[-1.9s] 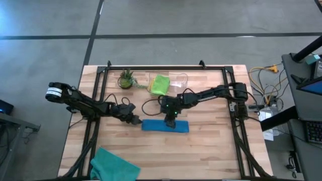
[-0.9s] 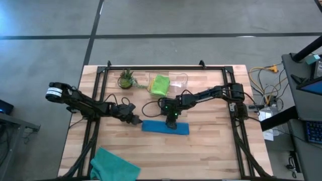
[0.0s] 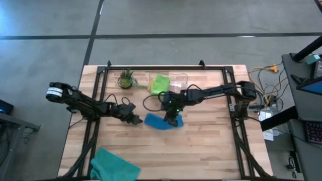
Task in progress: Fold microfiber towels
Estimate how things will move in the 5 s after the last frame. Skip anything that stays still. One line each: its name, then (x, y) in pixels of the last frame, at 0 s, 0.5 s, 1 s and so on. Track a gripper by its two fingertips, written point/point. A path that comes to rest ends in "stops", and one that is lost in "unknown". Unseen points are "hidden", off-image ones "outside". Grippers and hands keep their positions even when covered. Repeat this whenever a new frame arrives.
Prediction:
blue microfiber towel: (164, 121) (164, 116) (164, 108) (166, 96) (164, 92) (163, 90) (163, 88) stops
robot's left gripper: (141, 120)/(143, 121) (148, 116)/(149, 118) (155, 102)/(155, 106) (154, 89)/(156, 97) (162, 84)/(166, 97) (160, 79)/(165, 92) (160, 79)/(165, 91) (161, 81)/(165, 90) (162, 83)/(164, 87) (163, 87)/(163, 87) (163, 93)/(163, 93)
robot's right gripper: (164, 121)/(164, 121) (162, 113)/(162, 113) (162, 104)/(162, 104) (166, 90)/(166, 90) (165, 85)/(165, 85) (164, 81)/(164, 81) (164, 79)/(164, 79) (164, 78)/(164, 78) (164, 78)/(164, 78) (164, 77)/(164, 77) (168, 73)/(170, 70)

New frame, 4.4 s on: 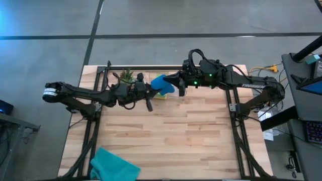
blue microfiber towel: (163, 85) (163, 87) (170, 84) (177, 82) (180, 83) (179, 85) (178, 86) (178, 86) (177, 86) (175, 87) (174, 87)
robot's left gripper: (163, 86)/(163, 87) (163, 93)/(163, 93) (166, 88)/(166, 88) (176, 82)/(176, 82) (179, 85)/(179, 85) (179, 87)/(179, 87) (176, 87)/(176, 87) (179, 88)/(179, 88) (178, 87)/(178, 88) (174, 86)/(177, 89) (171, 81)/(175, 86)
robot's right gripper: (164, 78)/(164, 78) (166, 74)/(167, 72) (186, 71)/(188, 69) (194, 74)/(195, 72) (198, 73)/(199, 71) stops

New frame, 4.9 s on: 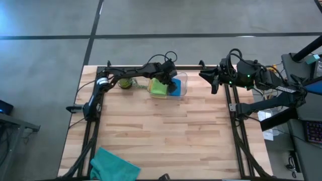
teal microfiber towel: (114, 167) (114, 167) (114, 167) (114, 167) (114, 167) (114, 167) (116, 168) (144, 146) (148, 134) stops
robot's left gripper: (171, 82)/(175, 87) (173, 88)/(174, 91) (173, 85)/(173, 86) (150, 82)/(150, 83) (130, 129)/(130, 129) (104, 172)/(104, 172) (115, 166)/(115, 166) (145, 139)/(145, 139) (179, 106)/(179, 106) (206, 106)/(206, 106) (204, 99)/(204, 99)
robot's right gripper: (199, 74)/(200, 72) (199, 73)/(200, 72) (199, 73)/(200, 72) (187, 93)/(188, 91) (172, 111)/(171, 108) (163, 120)/(162, 117) (166, 126)/(166, 123) (177, 117)/(177, 114) (206, 91)/(207, 88) (212, 92)/(212, 89) (212, 92)/(212, 89)

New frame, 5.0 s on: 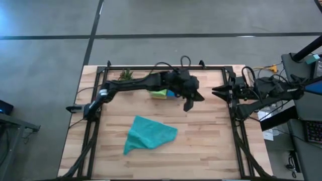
robot's left gripper: (204, 99)/(204, 99) (164, 84)/(164, 84) (128, 89)/(128, 89) (123, 91)/(123, 91) (115, 88)/(115, 88) (114, 88)/(114, 88) (121, 90)/(121, 90) (135, 111)/(135, 111) (139, 117)/(139, 120) (137, 118)/(139, 121) (140, 110)/(141, 114)
robot's right gripper: (212, 92)/(212, 89) (203, 96)/(204, 94) (185, 103)/(185, 101) (155, 102)/(155, 100) (126, 93)/(125, 91) (119, 91)/(118, 90) (156, 96)/(155, 94) (179, 115)/(179, 113) (181, 113)/(182, 111) (183, 116)/(183, 115) (183, 117)/(183, 115)

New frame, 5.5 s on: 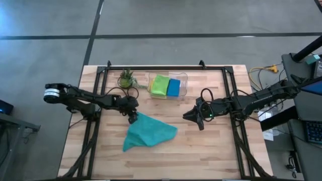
teal microfiber towel: (148, 131) (148, 132) (149, 127) (150, 123) (151, 123) (151, 122) (150, 121) (153, 118) (159, 109) (166, 100) (167, 112)
robot's left gripper: (136, 112)/(137, 117) (137, 118)/(137, 118) (145, 110)/(145, 110) (148, 109)/(148, 109) (148, 109)/(148, 109) (145, 108)/(145, 108) (144, 108)/(144, 108) (143, 108)/(143, 108) (142, 104)/(142, 104) (141, 91)/(141, 91) (145, 114)/(145, 114)
robot's right gripper: (183, 117)/(183, 115) (183, 116)/(183, 114) (180, 114)/(181, 113) (158, 113)/(159, 109) (151, 117)/(152, 113) (159, 123)/(159, 120) (166, 125)/(166, 123) (170, 125)/(170, 125) (175, 114)/(175, 114) (192, 97)/(192, 97) (191, 116)/(191, 116)

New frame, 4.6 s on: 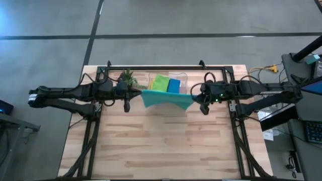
teal microfiber towel: (167, 99) (167, 115) (167, 124) (168, 126) (169, 127) (169, 126) stops
robot's left gripper: (142, 92)/(142, 92) (145, 118)/(145, 118) (140, 132)/(140, 132) (144, 135)/(144, 135) (147, 128)/(147, 128) (147, 124)/(147, 124) (147, 121)/(147, 121) (148, 118)/(148, 118) (146, 114)/(147, 117) (146, 127)/(143, 132) (149, 129)/(146, 134)
robot's right gripper: (193, 99)/(193, 99) (191, 120)/(191, 120) (189, 137)/(189, 137) (193, 141)/(193, 141) (192, 134)/(192, 134) (191, 127)/(191, 127) (190, 122)/(190, 122) (191, 121)/(191, 121) (189, 119)/(191, 117) (189, 133)/(189, 130) (187, 136)/(187, 131)

